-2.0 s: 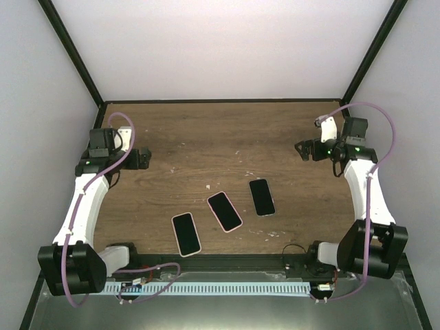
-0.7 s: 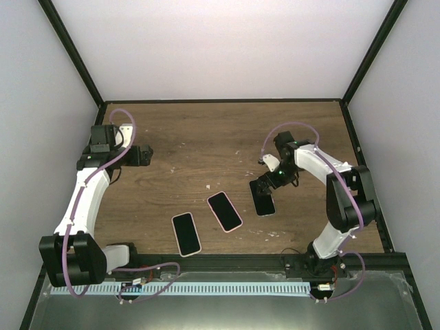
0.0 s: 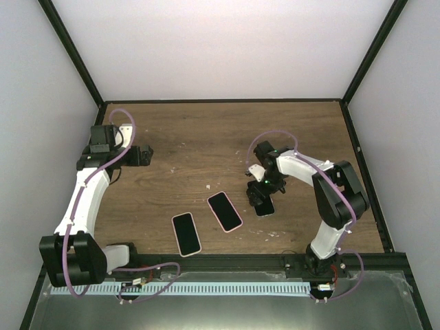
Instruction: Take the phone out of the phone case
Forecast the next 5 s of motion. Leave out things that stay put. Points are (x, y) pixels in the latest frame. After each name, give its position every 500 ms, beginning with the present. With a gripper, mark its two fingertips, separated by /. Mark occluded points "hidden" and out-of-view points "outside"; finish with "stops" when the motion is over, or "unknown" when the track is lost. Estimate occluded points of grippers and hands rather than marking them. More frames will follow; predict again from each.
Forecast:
black phone: (261, 198) (258, 198) (258, 193) (259, 190) (256, 182) (239, 167) (230, 165) (228, 165) (226, 169) (227, 172) (231, 184)
clear phone case: (261, 198) (258, 198) (258, 193) (259, 190) (256, 182) (239, 167) (230, 165) (228, 165) (226, 169) (227, 172) (231, 184)
robot's left gripper: (129, 151)/(153, 152) (129, 153)/(153, 154) (129, 151)/(153, 152) (134, 148)/(158, 149) (176, 161)/(190, 159) (202, 166)/(212, 163) (213, 163)/(219, 160) (217, 158)/(218, 158) (214, 162)/(215, 162) (216, 164)/(216, 166) (221, 175)/(221, 177)
robot's right gripper: (252, 204)/(269, 191) (250, 206)/(266, 191) (253, 200)/(264, 184) (254, 196)/(266, 183) (250, 188)/(263, 176) (236, 173)/(249, 161) (223, 172)/(235, 159) (223, 171)/(235, 158) (231, 161)/(243, 145) (239, 166)/(243, 150) (233, 178)/(232, 166)

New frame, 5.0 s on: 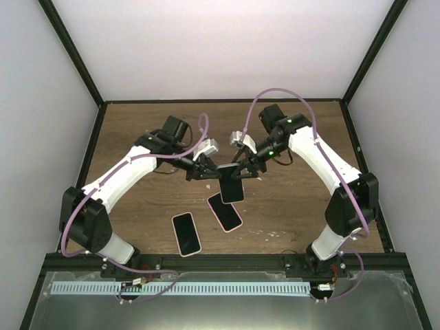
black phone: (231, 184) (231, 185) (233, 149) (234, 141) (235, 142) stops
clear phone case: (231, 184) (231, 185) (233, 149) (234, 141) (235, 142) stops
robot's left gripper: (221, 175)/(221, 176) (221, 176)/(221, 178) (200, 156)/(204, 167) (200, 155)/(203, 164) (210, 156)/(212, 164) (212, 156)/(214, 163) (212, 155)/(214, 162) (212, 157)/(215, 162) (207, 150)/(212, 154) (203, 150)/(206, 161) (212, 154)/(214, 161)
robot's right gripper: (233, 177)/(233, 165) (233, 179)/(233, 177) (235, 150)/(235, 148) (243, 131)/(243, 130) (244, 134)/(244, 133) (245, 136)/(244, 135) (244, 138)/(244, 137) (244, 140)/(244, 139) (241, 146)/(240, 144) (245, 137)/(244, 136) (243, 138)/(242, 137)

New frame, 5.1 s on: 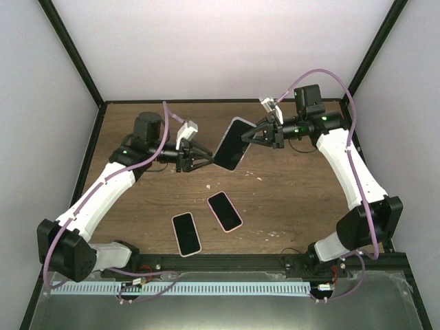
black phone: (234, 144) (233, 144) (232, 142) (232, 144) (233, 142) (233, 143) (233, 144) (232, 145) (231, 147) (229, 147) (220, 137)
clear phone case: (234, 144) (233, 144) (232, 142) (232, 144) (233, 142) (233, 143) (233, 144) (232, 145) (231, 147) (229, 147) (220, 137)
robot's left gripper: (212, 155)/(214, 161) (212, 156)/(213, 160) (210, 152)/(211, 155) (194, 144)/(198, 150) (204, 153)/(205, 162) (209, 153)/(209, 161) (209, 154)/(209, 163) (210, 155)/(209, 163) (213, 152)/(214, 156) (225, 150)/(226, 153) (220, 147)/(221, 148)
robot's right gripper: (243, 138)/(242, 137) (241, 140)/(241, 139) (240, 140)/(239, 138) (241, 142)/(239, 140) (243, 135)/(242, 134) (243, 137)/(242, 135) (243, 137)/(242, 136) (243, 137)/(242, 136) (240, 140)/(240, 138) (237, 142)/(236, 140) (230, 135)/(229, 132)

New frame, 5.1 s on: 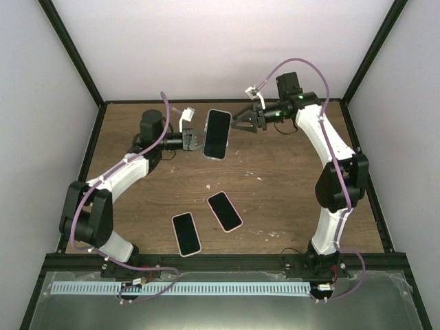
black phone: (217, 134) (208, 127) (202, 130) (203, 131) (203, 130) (203, 128) (210, 119) (219, 111) (236, 117) (238, 121) (236, 124)
clear phone case: (217, 134) (208, 127) (202, 130) (203, 131) (203, 130) (202, 129) (204, 132) (206, 138) (210, 150) (208, 159) (209, 161)
robot's left gripper: (215, 139)/(215, 139) (207, 132)/(207, 131) (204, 135)/(204, 134) (204, 136)/(204, 135) (204, 135)/(204, 133) (204, 132)/(204, 130) (205, 134)/(205, 133) (205, 142)/(206, 141) (208, 155)/(209, 154) (202, 165)/(210, 160) (193, 152)/(206, 143)
robot's right gripper: (232, 126)/(233, 119) (224, 122)/(234, 108) (205, 148)/(213, 130) (204, 145)/(211, 130) (204, 140)/(208, 131) (203, 135)/(205, 128) (207, 130)/(207, 128) (220, 111)/(221, 109) (241, 119)/(242, 117) stops

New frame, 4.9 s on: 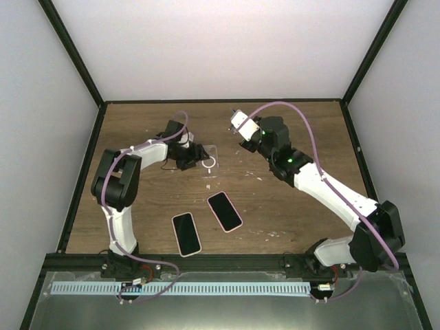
black phone: (238, 122) (232, 129) (224, 124) (223, 126) (215, 122) (222, 120) (229, 123) (229, 125) (229, 144) (232, 161) (230, 159)
robot's left gripper: (196, 164)/(208, 157) (200, 133)/(209, 123) (213, 128)/(217, 119) (215, 125)/(216, 123) (210, 122)/(210, 121) (213, 121)/(213, 121) (222, 122)/(222, 122) (224, 124)/(224, 124) (182, 120)/(195, 121) (157, 132)/(176, 130) (157, 135)/(176, 133)
robot's right gripper: (242, 121)/(243, 119) (233, 131)/(234, 130) (220, 133)/(221, 131) (220, 139)/(220, 137) (223, 154)/(228, 135) (227, 139)/(235, 120) (237, 128)/(240, 124) (237, 126)/(237, 126) (235, 137)/(235, 137) (237, 160)/(237, 160) (235, 159)/(236, 160)

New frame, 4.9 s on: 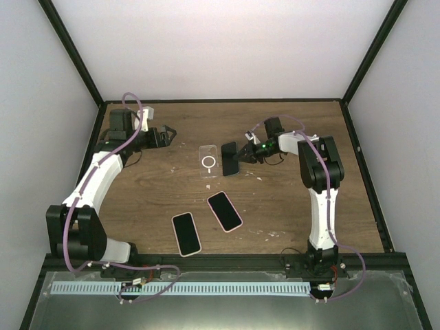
phone in pink case: (225, 211) (225, 211) (225, 211) (225, 211) (225, 211) (220, 217) (219, 217) (225, 211) (226, 205) (220, 199) (219, 195)
robot's left gripper: (156, 135)/(176, 132) (157, 137)/(176, 133) (155, 139)/(175, 135) (153, 143)/(173, 140) (149, 141)/(170, 141) (145, 144)/(167, 146) (142, 146)/(165, 147) (150, 153)/(170, 153) (180, 172)/(190, 171) (194, 185)/(201, 182) (204, 187)/(206, 186)
robot's right gripper: (235, 159)/(236, 159) (228, 157)/(234, 161) (234, 158)/(251, 159) (230, 197)/(246, 189) (222, 209)/(236, 197) (207, 223)/(218, 203) (211, 224)/(219, 205) (215, 216)/(223, 200) (216, 205)/(226, 188) (211, 199)/(221, 182) (208, 196)/(219, 179)

